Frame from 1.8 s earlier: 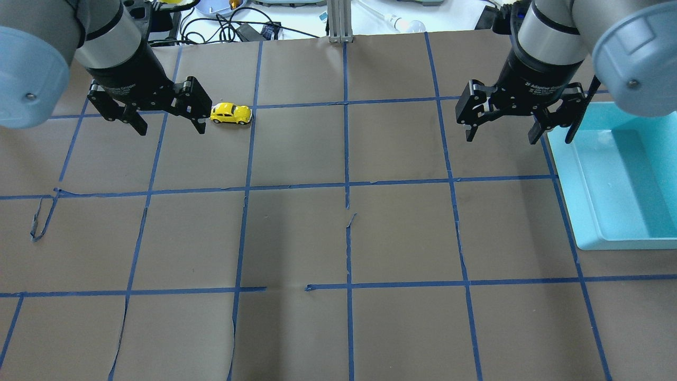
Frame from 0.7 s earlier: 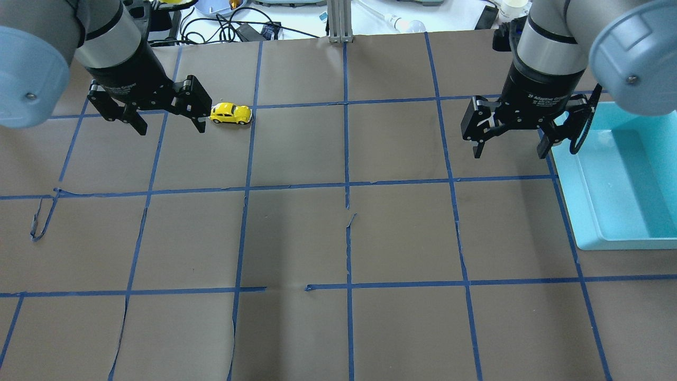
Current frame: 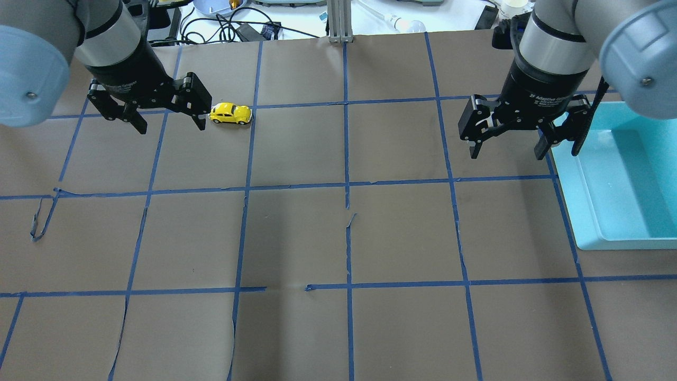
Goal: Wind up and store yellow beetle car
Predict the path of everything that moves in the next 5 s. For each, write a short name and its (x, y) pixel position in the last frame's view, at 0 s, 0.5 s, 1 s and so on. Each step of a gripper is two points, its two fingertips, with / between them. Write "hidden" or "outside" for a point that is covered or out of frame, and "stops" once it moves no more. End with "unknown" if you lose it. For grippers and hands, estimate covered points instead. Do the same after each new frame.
robot's left gripper: (148, 130)/(201, 126) (149, 131)/(202, 127) (149, 132)/(202, 128) (150, 126)/(202, 123) (164, 106)/(209, 118) (186, 118)/(212, 146) (189, 107)/(198, 140) (208, 88)/(209, 119) (225, 83)/(224, 111) (230, 90)/(229, 117) (229, 97)/(227, 120)
robot's right gripper: (475, 154)/(535, 155) (476, 139)/(536, 140) (475, 133)/(535, 134) (473, 130)/(531, 131) (474, 130)/(532, 131) (472, 128)/(530, 129) (469, 125)/(527, 127) (465, 124)/(523, 127) (451, 122)/(506, 127) (457, 123)/(513, 127) (459, 120)/(514, 124)

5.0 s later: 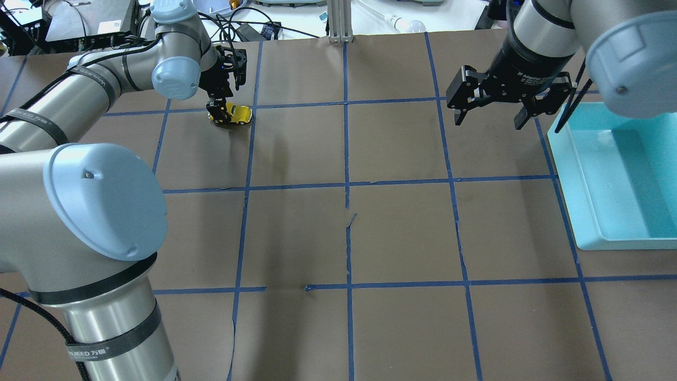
yellow beetle toy car: (231, 113) (231, 113) (231, 112) (231, 113) (230, 113) (228, 113) (226, 113) (223, 113) (218, 113) (212, 114) (203, 115)
robot's left gripper: (229, 97)/(227, 120) (230, 100)/(229, 118) (231, 104)/(230, 116) (231, 105)/(230, 117) (230, 105)/(229, 117) (230, 106)/(228, 118) (227, 106)/(225, 118) (225, 105)/(223, 118) (221, 105)/(219, 118) (212, 105)/(210, 118) (206, 107)/(203, 119)
robot's right gripper: (459, 120)/(514, 124) (456, 114)/(508, 118) (455, 119)/(505, 122) (460, 116)/(513, 118) (457, 112)/(508, 114) (450, 109)/(499, 112) (450, 114)/(499, 117) (462, 106)/(512, 107) (476, 105)/(534, 105) (473, 114)/(530, 114) (472, 132)/(530, 131)

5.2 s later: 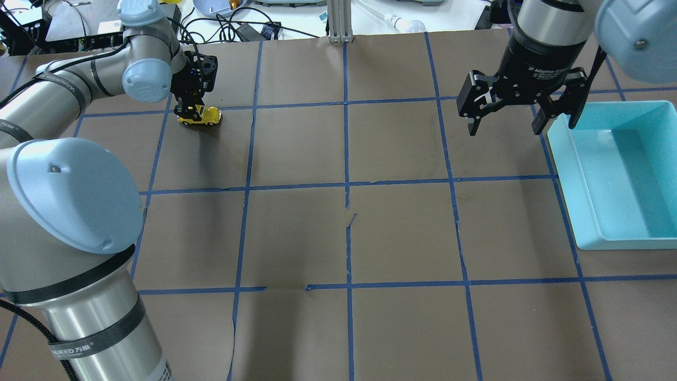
yellow beetle toy car: (199, 115) (191, 116) (186, 116) (196, 117) (246, 119) (364, 124) (503, 129) (518, 129) (522, 129) stops
robot's left gripper: (201, 107)/(198, 120) (193, 108)/(191, 120) (186, 108)/(183, 121) (186, 107)/(182, 121) (184, 96)/(178, 122) (183, 92)/(178, 120) (182, 84)/(188, 111) (177, 73)/(206, 89) (162, 65)/(201, 69) (143, 76)/(188, 80) (139, 123)/(188, 124)
robot's right gripper: (474, 132)/(532, 131) (475, 132)/(535, 130) (475, 132)/(534, 130) (476, 133)/(534, 131) (476, 133)/(534, 131) (475, 134)/(534, 131) (476, 133)/(534, 130) (477, 133)/(535, 130) (482, 125)/(533, 111) (500, 117)/(533, 91) (519, 117)/(539, 87)

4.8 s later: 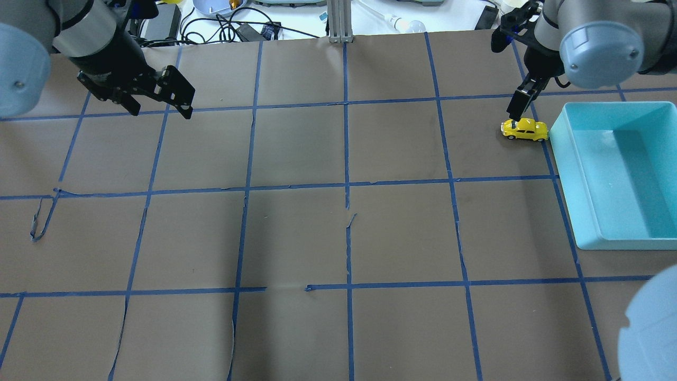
yellow beetle toy car: (525, 129) (525, 129) (525, 129) (525, 129) (524, 131) (524, 133) (525, 112) (537, 95) (570, 121) (602, 146) (626, 167)
robot's left gripper: (141, 111)/(189, 113) (136, 137)/(186, 137) (144, 139)/(194, 140) (162, 133)/(213, 136) stops
robot's right gripper: (515, 117)/(539, 87) (522, 121)/(535, 90) (522, 133)/(532, 104) (526, 142)/(534, 113) (521, 143)/(527, 121) (522, 138)/(526, 125) (520, 118)/(525, 104) (536, 99)/(541, 82) (603, 103)/(603, 85) (633, 144)/(626, 128) (632, 175)/(625, 160)

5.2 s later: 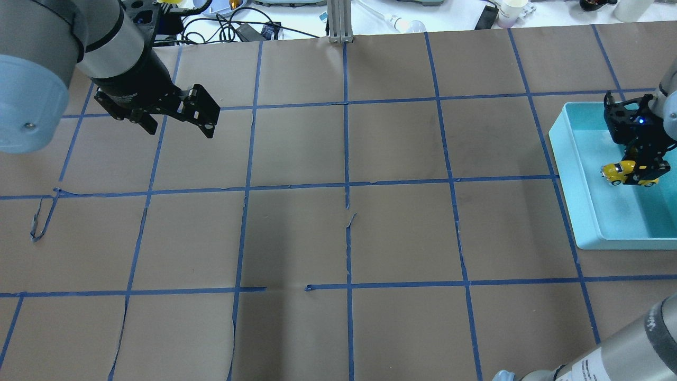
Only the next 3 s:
yellow beetle toy car: (629, 174) (624, 178) (613, 179) stops
robot's right gripper: (633, 181)/(627, 166) (626, 187)/(621, 171) (628, 184)/(620, 154) (654, 163)/(656, 127) (620, 146)/(656, 126) (544, 124)/(595, 121) (489, 126)/(544, 127)

